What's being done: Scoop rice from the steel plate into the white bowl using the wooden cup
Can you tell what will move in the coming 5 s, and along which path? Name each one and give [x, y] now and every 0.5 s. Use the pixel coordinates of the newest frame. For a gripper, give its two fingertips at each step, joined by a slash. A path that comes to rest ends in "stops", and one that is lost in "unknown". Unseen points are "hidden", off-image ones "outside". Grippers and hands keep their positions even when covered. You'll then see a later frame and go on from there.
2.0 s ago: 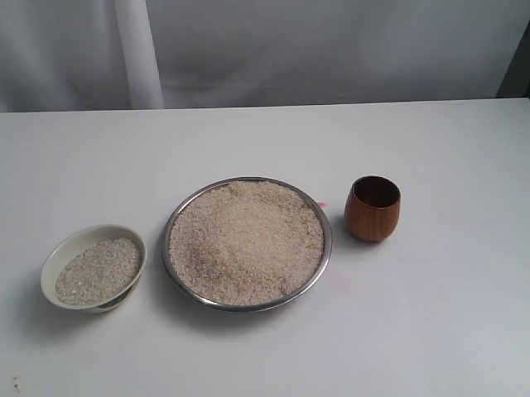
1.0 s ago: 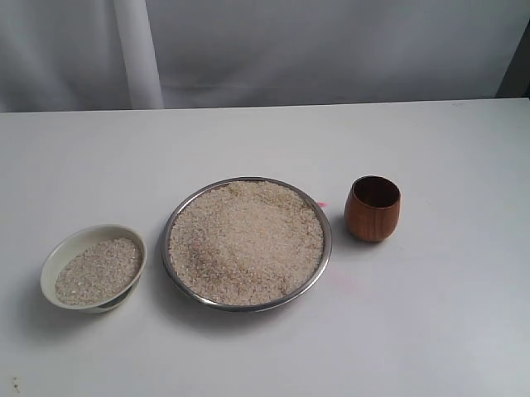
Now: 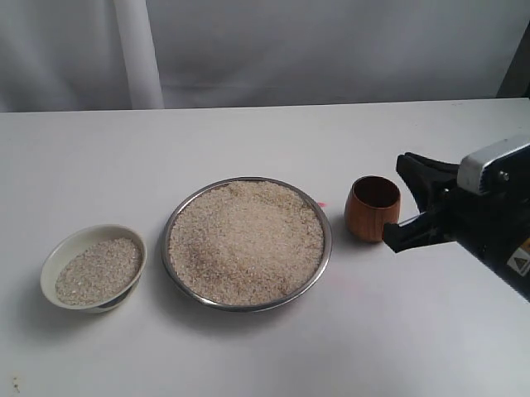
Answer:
brown wooden cup: [373, 209] [373, 209] [373, 209] [373, 209] [373, 209] [373, 209] [373, 209] [373, 209] [374, 208] [369, 188] [341, 149]
robot's right gripper: [402, 161]/[402, 161] [400, 236]/[400, 236] [390, 242]/[415, 234] [368, 249]/[437, 227] [353, 212]/[420, 193] [339, 214]/[401, 196] [332, 219]/[391, 202] [336, 218]/[393, 202] [344, 215]/[388, 204] [343, 205]/[387, 179] [356, 171]/[382, 117]

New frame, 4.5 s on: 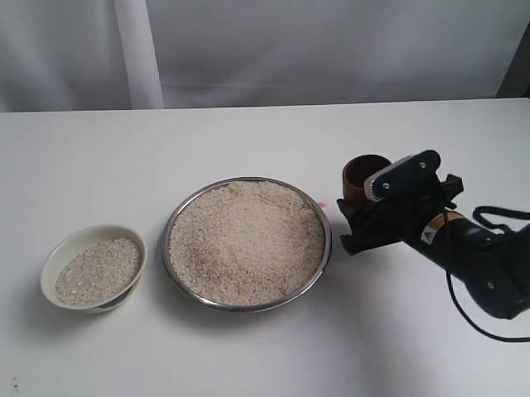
brown wooden cup: [369, 188] [341, 149] [295, 160] hidden hidden hidden hidden hidden hidden hidden [245, 241]
robot's right gripper: [343, 205]/[387, 179] [356, 171]/[382, 117] [319, 175]/[305, 116] [324, 190]/[294, 145] [321, 207]/[288, 166] [303, 220]/[269, 182] [287, 231]/[252, 191] [280, 240]/[245, 200] [279, 243]/[245, 203] [264, 266]/[239, 216] [252, 275]/[241, 221]

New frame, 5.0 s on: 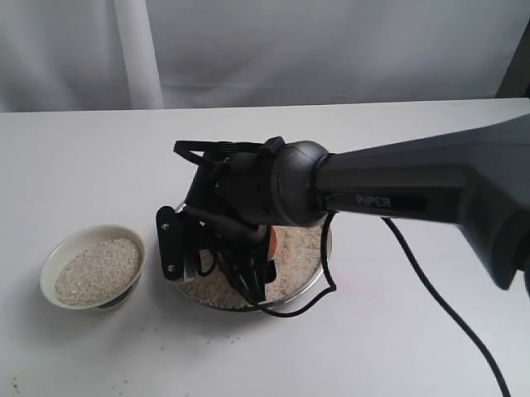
brown wooden cup: [245, 241] [237, 237] [229, 233] [233, 226] [236, 219] [189, 191] hidden [132, 187] [134, 187] [117, 181] [101, 163]
robot's right gripper: [252, 275]/[241, 221] [244, 277]/[246, 223] [236, 268]/[248, 214] [235, 247]/[258, 196] [234, 246]/[258, 195] [195, 214]/[211, 156] [141, 219]/[134, 160] [145, 214]/[121, 161] [150, 206]/[115, 159] [136, 195]/[89, 155] [122, 164]/[63, 131]

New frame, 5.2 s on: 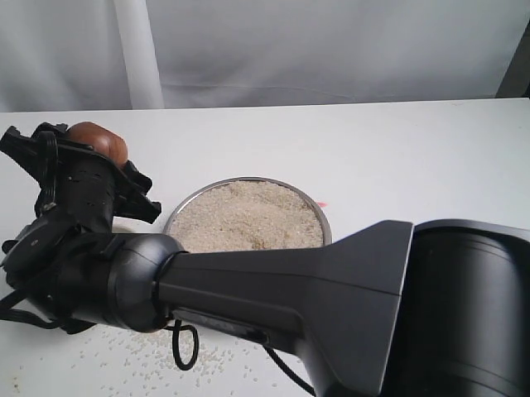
brown wooden cup: [96, 153] [94, 138] hidden hidden [265, 166] [273, 178] [278, 189] hidden hidden [236, 235] [236, 232]
robot's right gripper: [121, 160]/[61, 128] [120, 144]/[57, 113] [147, 209]/[132, 149] [276, 147]/[260, 91] [291, 188]/[265, 144] [302, 196]/[275, 154] [308, 210]/[281, 168] [278, 232]/[251, 190] [266, 244]/[241, 199] [250, 256]/[235, 206] [257, 257]/[248, 207]

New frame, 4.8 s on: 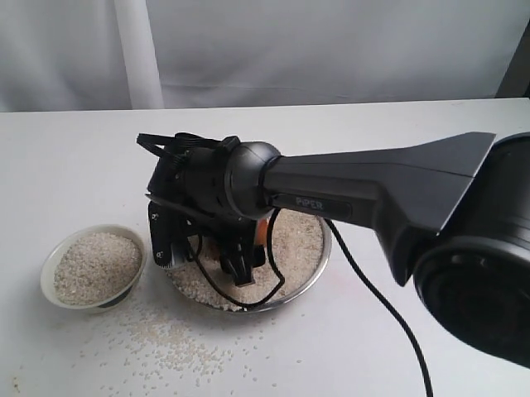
brown wooden cup: [236, 232] [236, 231] [236, 231] [242, 218] [233, 198] [197, 180] [129, 187] hidden hidden hidden [114, 194]
robot's right gripper: [253, 256]/[243, 206] [256, 258]/[249, 209] [242, 259]/[238, 209] [243, 253]/[251, 202] [220, 226]/[248, 181] [202, 213]/[233, 166] [102, 203]/[112, 137] [114, 240]/[98, 181] [150, 222]/[120, 172] [145, 215]/[101, 173] [129, 199]/[71, 167]

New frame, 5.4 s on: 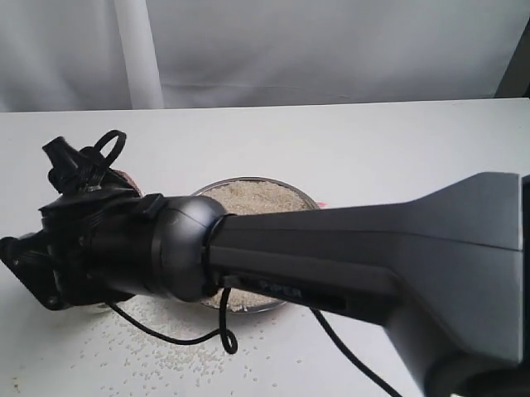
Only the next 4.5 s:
brown wooden cup: [110, 198] hidden hidden hidden hidden hidden [233, 239] [230, 231] [228, 225] hidden
robot's right gripper: [131, 218]/[90, 170] [223, 183]/[203, 125] [292, 205]/[272, 158] [299, 215]/[276, 171] [265, 224]/[241, 181] [248, 241]/[230, 194] [238, 261]/[230, 209] [229, 257]/[234, 206] [226, 250]/[237, 198] [195, 217]/[201, 160]

